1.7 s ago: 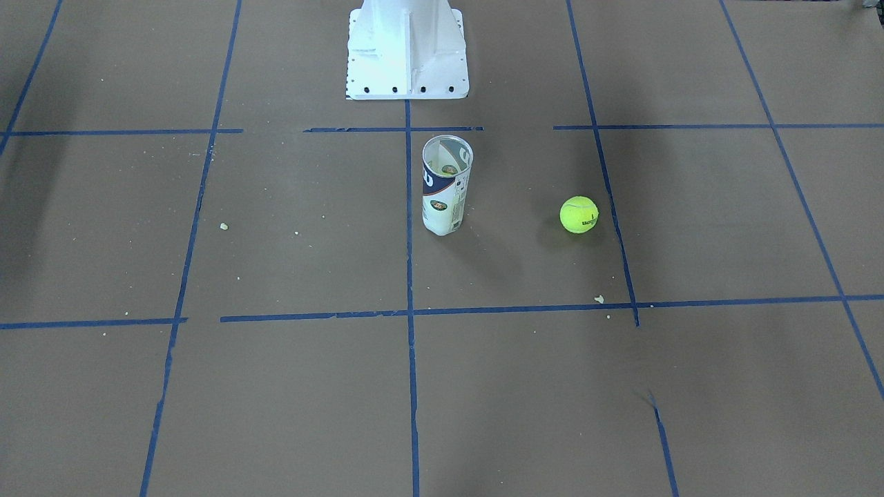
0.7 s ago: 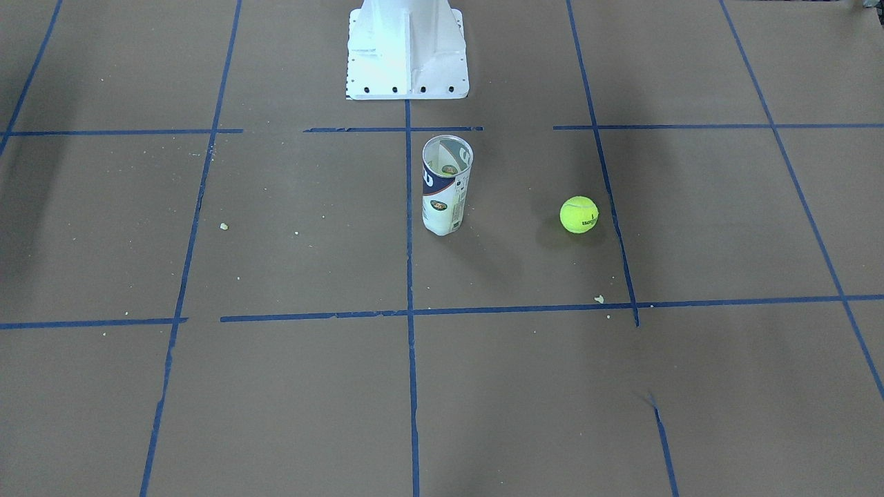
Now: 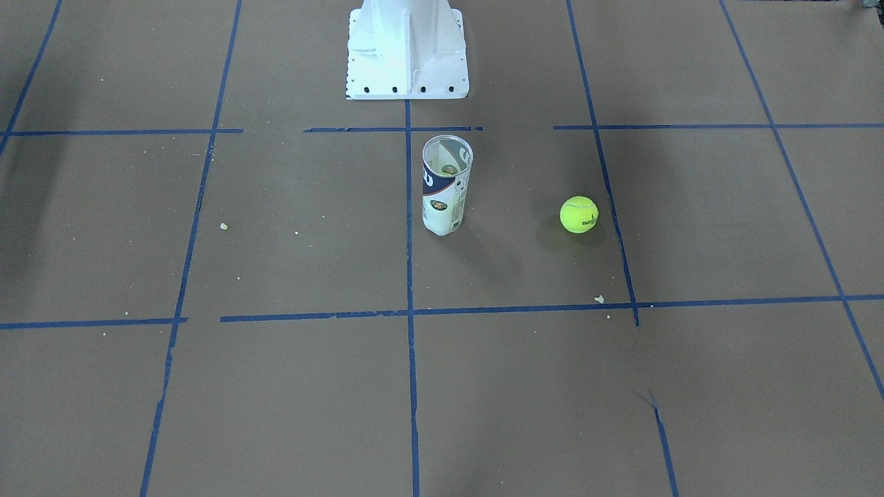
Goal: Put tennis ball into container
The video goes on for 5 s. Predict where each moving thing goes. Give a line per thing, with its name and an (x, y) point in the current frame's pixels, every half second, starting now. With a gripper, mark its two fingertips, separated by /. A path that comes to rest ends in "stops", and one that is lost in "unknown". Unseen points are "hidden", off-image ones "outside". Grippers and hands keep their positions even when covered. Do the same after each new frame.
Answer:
yellow-green tennis ball: (579, 214) (579, 214) (579, 214) (579, 214) (579, 214) (579, 214) (579, 214) (579, 212) (578, 180) (557, 154) (507, 136)
robot's left gripper: outside outside (838, 214)/(780, 207) (700, 210)/(649, 211) (635, 205)/(589, 210) (615, 213)/(571, 219) (602, 214)/(559, 220) (594, 216)/(558, 221) (587, 197)/(555, 200) (584, 146)/(547, 149) (527, 130)/(488, 136)

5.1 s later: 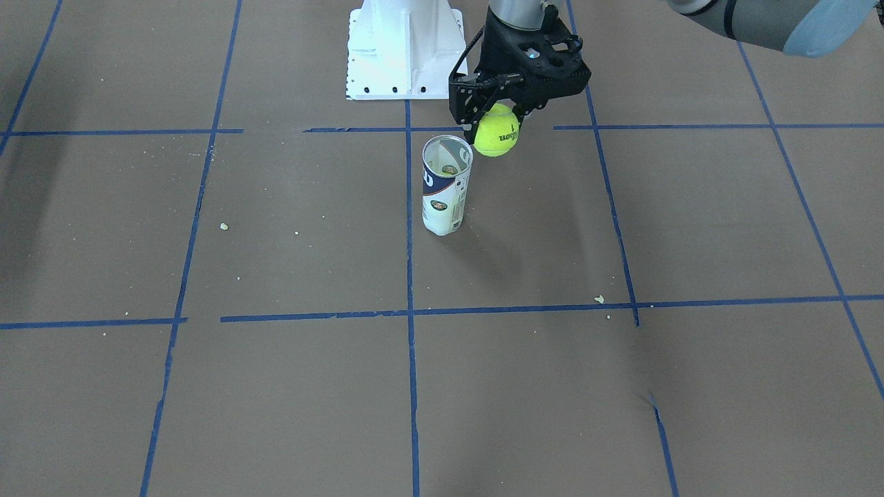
yellow-green tennis ball: (495, 131) (473, 138) (452, 145) (447, 153) (447, 161) stops
robot's left gripper: (511, 135)/(473, 142) (472, 150)/(433, 159) (463, 149)/(425, 158) (467, 148)/(428, 157) (473, 141)/(419, 153) (495, 130)/(440, 137) (610, 158)/(549, 155) (819, 197)/(750, 187) outside outside outside

